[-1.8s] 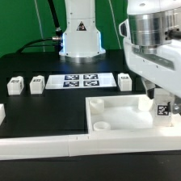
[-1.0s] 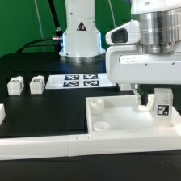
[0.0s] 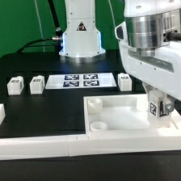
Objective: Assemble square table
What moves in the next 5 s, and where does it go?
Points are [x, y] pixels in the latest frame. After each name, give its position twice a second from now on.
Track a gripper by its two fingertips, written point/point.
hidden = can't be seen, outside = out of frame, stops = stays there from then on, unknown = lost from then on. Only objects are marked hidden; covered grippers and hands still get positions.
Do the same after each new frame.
white square tabletop: [127, 115] [129, 109] [123, 114] [121, 115] stops
white table leg with marker: [159, 110] [164, 109] [156, 109] [153, 109] stops
gripper: [156, 104]/[167, 108] [166, 103]/[166, 110] [167, 101]/[164, 112] [169, 96]/[166, 112] [172, 87]/[171, 102] [173, 85]/[173, 101] [170, 75]/outside [163, 77]/outside [143, 77]/[171, 80] [140, 79]/[170, 79] [126, 80]/[151, 77]

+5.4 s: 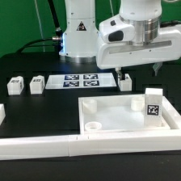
white table leg with marker: [125, 82] [125, 82] [125, 82] [125, 82] [124, 81] [124, 81] [121, 77] [114, 63] [109, 54] [108, 54] [101, 63]
gripper: [125, 79]/[150, 76] [114, 81]/[138, 79] [115, 80]/[138, 79] [113, 82]/[136, 83] [116, 83]/[136, 84] [120, 83]/[130, 84] [118, 80]/[128, 80] [105, 58]/[117, 59] [107, 60]/[119, 60] [100, 49]/[114, 48] [98, 54]/[113, 54]

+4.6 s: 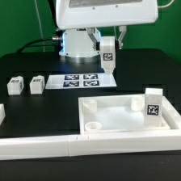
white table leg with marker: [108, 55] [99, 66] [99, 69] [87, 86] [91, 96] [94, 106] [95, 108] [96, 109] [95, 109] [95, 108] [92, 108]
gripper: [101, 50]/[115, 49] [95, 55]/[110, 55] [92, 58]/[108, 58] [80, 76]/[96, 76] [85, 90]/[101, 90] [87, 97]/[103, 98] [87, 101]/[103, 101] [77, 101]/[112, 103] [76, 101]/[111, 103] [72, 95]/[107, 95] [70, 100]/[105, 99]

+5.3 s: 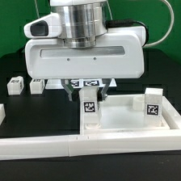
white square tabletop: [122, 115] [121, 115] [122, 115] [129, 115] stops
white table leg with marker: [153, 109] [151, 110] [156, 108] [163, 109] stops
white table leg with marker: [90, 108] [89, 107] [96, 109] [102, 110] [103, 110] [103, 110] [102, 110] [101, 110] [100, 110] [101, 111] [102, 111]
gripper: [74, 100]/[102, 100] [81, 100]/[96, 101] [92, 102]/[102, 106] [102, 102]/[104, 108] [94, 98]/[114, 107] [86, 99]/[118, 102] [84, 101]/[118, 102] [94, 101]/[108, 103] [96, 100]/[101, 105] [100, 100]/[100, 106] [96, 97]/[117, 104]

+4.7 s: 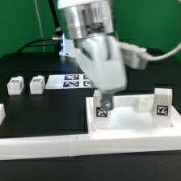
gripper: [99, 99]/[103, 107] [93, 98]/[119, 104] [86, 103]/[120, 104] [93, 104]/[107, 105] [100, 103]/[102, 108] [101, 100]/[108, 109] [91, 101]/[117, 107] [86, 106]/[117, 106] [94, 105]/[109, 107] [94, 104]/[102, 108] [104, 104]/[102, 111]

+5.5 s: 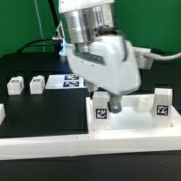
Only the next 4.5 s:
gripper: [97, 101]/[114, 110] [86, 105]/[118, 108] [78, 108]/[109, 108] [87, 107]/[100, 109] [92, 106]/[100, 111] [98, 105]/[95, 111] [98, 104]/[92, 110] [104, 91]/[95, 103] [105, 87]/[97, 99] [102, 86]/[101, 96]

